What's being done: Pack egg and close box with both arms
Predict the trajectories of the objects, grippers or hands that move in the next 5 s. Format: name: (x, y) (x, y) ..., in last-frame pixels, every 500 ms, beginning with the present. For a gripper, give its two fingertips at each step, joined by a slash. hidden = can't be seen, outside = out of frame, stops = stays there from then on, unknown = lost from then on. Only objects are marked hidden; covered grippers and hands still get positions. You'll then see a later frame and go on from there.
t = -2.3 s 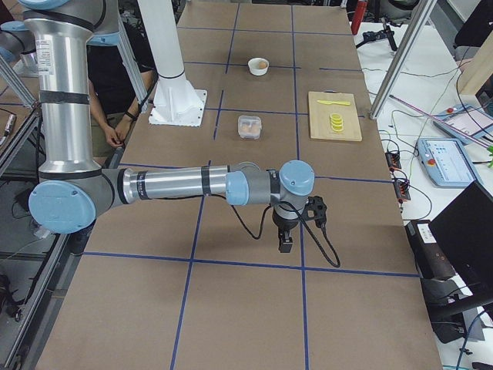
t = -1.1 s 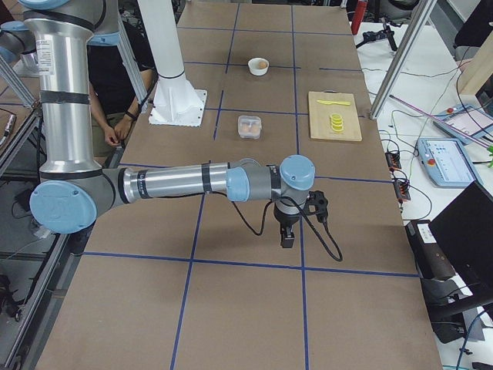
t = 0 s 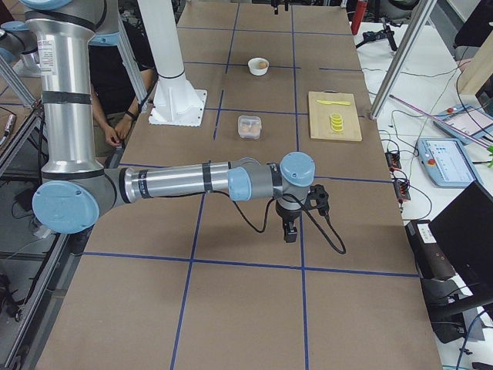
robot's left gripper: (284, 14)/(274, 17) (286, 12)/(276, 18) (283, 26)/(272, 32) (271, 44)/(260, 52) (264, 53)/(254, 61) (265, 55)/(255, 65) (265, 58)/(256, 67) (263, 61)/(255, 69) stops

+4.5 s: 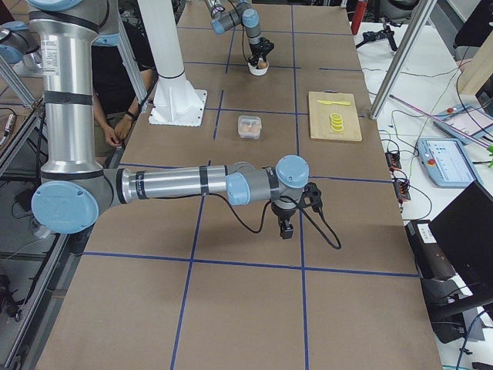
brown egg: (262, 66) (262, 66) (262, 66) (262, 66) (262, 65) (262, 62) (262, 74) (261, 87) (258, 97) (254, 107) (250, 117)
robot's left gripper: (263, 64)/(256, 71) (263, 65)/(256, 71) (263, 65)/(256, 71) (262, 66)/(256, 71) (262, 65)/(257, 70) (261, 61)/(256, 66) (262, 67)/(256, 72) (261, 86)/(257, 90) (255, 106)/(251, 110) (250, 114)/(245, 118) (249, 116)/(245, 120)

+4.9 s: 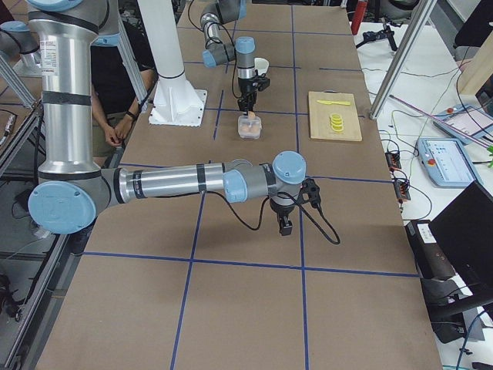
robot's left gripper: (250, 116)/(245, 119) (250, 115)/(243, 120) (251, 113)/(243, 120) (264, 96)/(255, 103) (280, 67)/(272, 74) (285, 41)/(276, 47) (287, 26)/(279, 31) (287, 23)/(280, 29) (288, 21)/(280, 27) (284, 5)/(278, 11) outside/(275, 2)
robot's right gripper: (276, 207)/(282, 231) (274, 208)/(281, 232) (274, 208)/(281, 232) (274, 208)/(280, 232) (274, 208)/(281, 232) (276, 189)/(279, 212) (264, 158)/(263, 177) (250, 128)/(247, 145) (256, 108)/(253, 125) (275, 141)/(276, 161) (288, 191)/(293, 215)

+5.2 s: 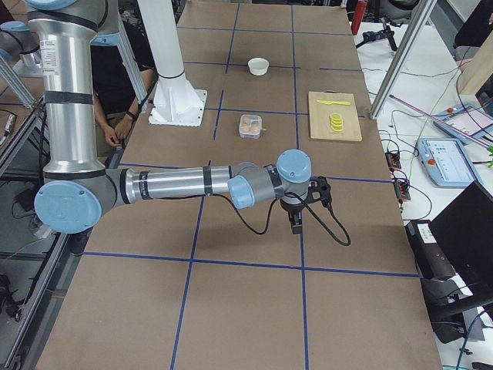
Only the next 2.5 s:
robot's right gripper: (290, 204)/(295, 228) (285, 215)/(290, 241) stops

